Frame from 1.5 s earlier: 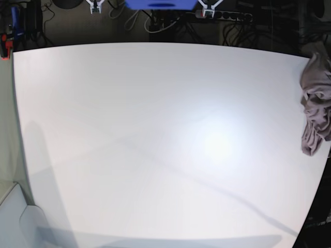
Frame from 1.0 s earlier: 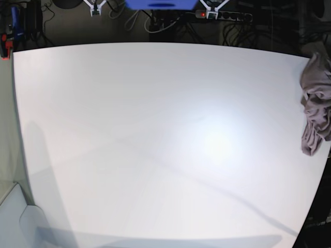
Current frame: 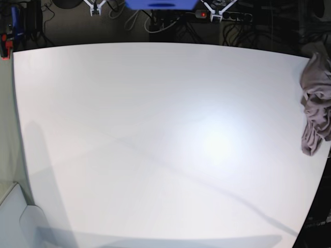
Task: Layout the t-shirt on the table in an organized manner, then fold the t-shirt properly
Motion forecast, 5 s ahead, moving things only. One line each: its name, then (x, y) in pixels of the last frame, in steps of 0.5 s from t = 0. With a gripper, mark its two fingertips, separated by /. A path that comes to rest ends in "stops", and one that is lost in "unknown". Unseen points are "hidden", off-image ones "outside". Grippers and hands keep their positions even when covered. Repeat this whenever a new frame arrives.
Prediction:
robot's left gripper: (210, 1)/(210, 1) outside (229, 0)/(228, 0) (249, 14)/(249, 14) (248, 23)/(248, 23) (255, 33)/(255, 33) (278, 45)/(278, 45) outside/(318, 57) outside outside outside
robot's right gripper: outside outside outside outside (66, 18)/(65, 18) (82, 55)/(82, 55) (84, 65)/(83, 65) stops

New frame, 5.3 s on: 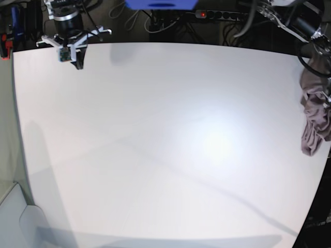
mauve t-shirt: (318, 103) (318, 103) (318, 104) (317, 107) (300, 130) (244, 169) (243, 181) (263, 182) (252, 178) (181, 170) (182, 171)
robot's left gripper: outside/(330, 105) outside/(324, 109) (328, 102)/(327, 103) outside (314, 178)/(313, 178) outside outside outside outside outside (256, 200)/(228, 200)
robot's right gripper: (82, 68)/(81, 68) (83, 66)/(82, 67) (83, 67)/(82, 67) (82, 67)/(82, 67) (81, 70)/(81, 70) (81, 73)/(80, 73) (71, 74)/(70, 74) (70, 80)/(69, 80) stops

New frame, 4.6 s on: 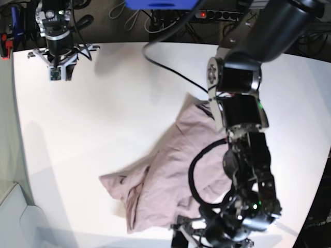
mauve t-shirt: (182, 171) (182, 171) (182, 171) (182, 171) (183, 171) (185, 171) (192, 171) (203, 172) (213, 173) (218, 173) (218, 173)
robot's left gripper: outside/(175, 247) (256, 183)/(229, 184) (255, 144)/(240, 147) (245, 149)/(232, 153) (239, 142)/(227, 145) (234, 156)/(233, 156) (253, 218)/(253, 218) (307, 211)/(307, 211) (315, 171)/(301, 186) outside/(312, 149) outside/(310, 104)
robot's right gripper: (70, 79)/(70, 79) (70, 80)/(70, 80) (71, 80)/(70, 80) (71, 80)/(70, 80) (71, 81)/(70, 81) (71, 82)/(70, 82) (105, 87)/(101, 88) (139, 93)/(130, 96) (141, 98)/(131, 101) (187, 116)/(171, 123) (212, 136)/(198, 144)

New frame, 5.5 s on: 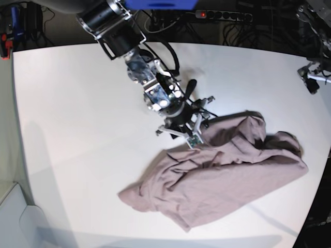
mauve t-shirt: (218, 173) (218, 173) (211, 170) (180, 153) (120, 152) (118, 151) (118, 151) (117, 151) (117, 153) (118, 161) (118, 165)
robot's left gripper: outside/(311, 91) outside/(324, 81) outside/(323, 88) outside/(313, 95) (329, 79)/(307, 95) (328, 80)/(307, 96) (318, 87)/(295, 101) (318, 88)/(295, 102) (318, 87)/(295, 102) (318, 82)/(295, 96) (302, 89)/(278, 102)
robot's right gripper: (206, 127)/(193, 134) (203, 131)/(202, 131) (182, 136)/(182, 136) (82, 175)/(81, 175) (10, 178)/(9, 177) (21, 146)/(8, 139) (93, 91)/(75, 90) (130, 68)/(113, 70) (137, 82)/(131, 83) (149, 139)/(149, 139) (132, 159)/(131, 159)

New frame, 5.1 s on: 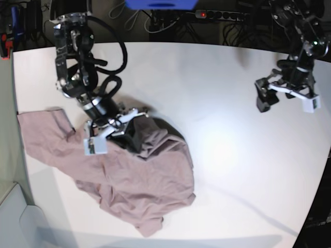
mauve t-shirt: (117, 165) (119, 163) (119, 163) (119, 163) (119, 163) (143, 148) (160, 138) (173, 132) (186, 125) (191, 123) (191, 126)
robot's left gripper: (285, 99)/(259, 109) (213, 110)/(182, 100) (199, 122)/(167, 106) (180, 122)/(151, 105) (170, 112)/(169, 112) (236, 104)/(235, 104) (282, 103)/(282, 103) (303, 96)/(302, 97) (300, 85)/(300, 85) (303, 84)/(302, 84) (310, 81)/(309, 81)
robot's right gripper: (140, 151)/(139, 151) (166, 144)/(165, 144) (166, 140)/(165, 140) (166, 138)/(165, 139) (165, 139)/(164, 139) (167, 122)/(157, 125) (158, 125)/(143, 129) (125, 176)/(112, 176) (123, 185)/(111, 182) (144, 174)/(131, 174) (136, 170)/(136, 170)

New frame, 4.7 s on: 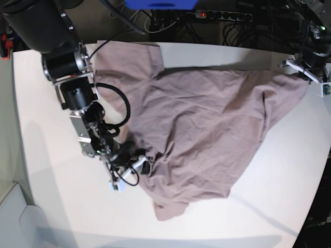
mauve t-shirt: (191, 123) (191, 127) (190, 131) (182, 125) (179, 117) (179, 114) (178, 117) (178, 115) (179, 110) (182, 108) (183, 107)
robot's left gripper: (303, 83)/(302, 83) (324, 78)/(323, 78) (330, 79)/(329, 79) (301, 74)/(300, 74) (305, 77)/(304, 77) (312, 76)/(290, 77) outside/(319, 98) outside/(318, 85) (289, 82)/(268, 66) (309, 104)/(286, 93) (287, 115)/(267, 107)
robot's right gripper: (148, 171)/(137, 170) (113, 188)/(112, 187) (93, 190)/(93, 189) (78, 176)/(77, 176) (66, 154)/(65, 154) (63, 152)/(52, 151) (76, 143)/(65, 141) (81, 139)/(70, 138) (81, 139)/(69, 137) (98, 118)/(86, 119) (120, 87)/(108, 87)

